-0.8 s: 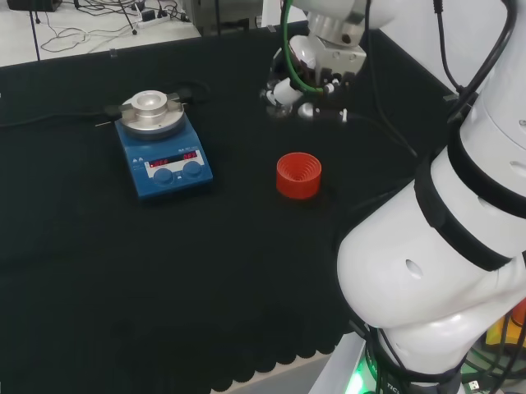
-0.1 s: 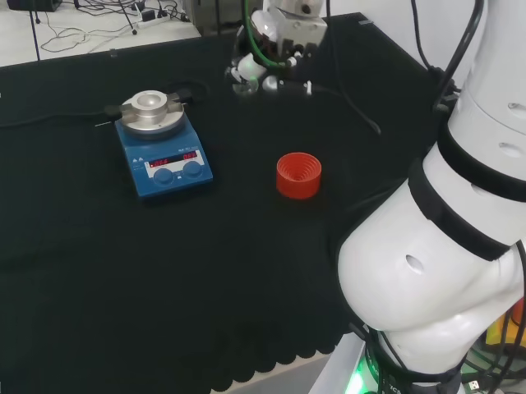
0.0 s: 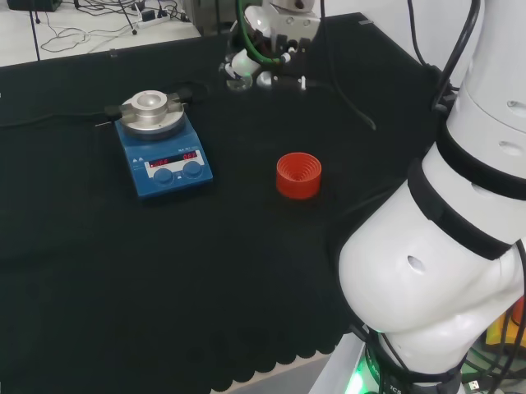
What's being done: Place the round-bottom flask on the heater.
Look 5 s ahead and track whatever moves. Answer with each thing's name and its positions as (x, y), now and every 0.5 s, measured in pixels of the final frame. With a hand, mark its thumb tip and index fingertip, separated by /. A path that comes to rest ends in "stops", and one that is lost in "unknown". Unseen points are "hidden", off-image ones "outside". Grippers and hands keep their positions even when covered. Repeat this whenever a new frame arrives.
round-bottom glass flask: (239, 78) (206, 72) (176, 69) (157, 75) (150, 83) (150, 89) (151, 93) stops
five-fingered robot hand: (228, 71)/(234, 61) (195, 64)/(201, 55) (166, 62)/(172, 52) (147, 68)/(153, 58) (140, 76)/(147, 66) (141, 80)/(147, 70) (142, 83)/(149, 73) stops

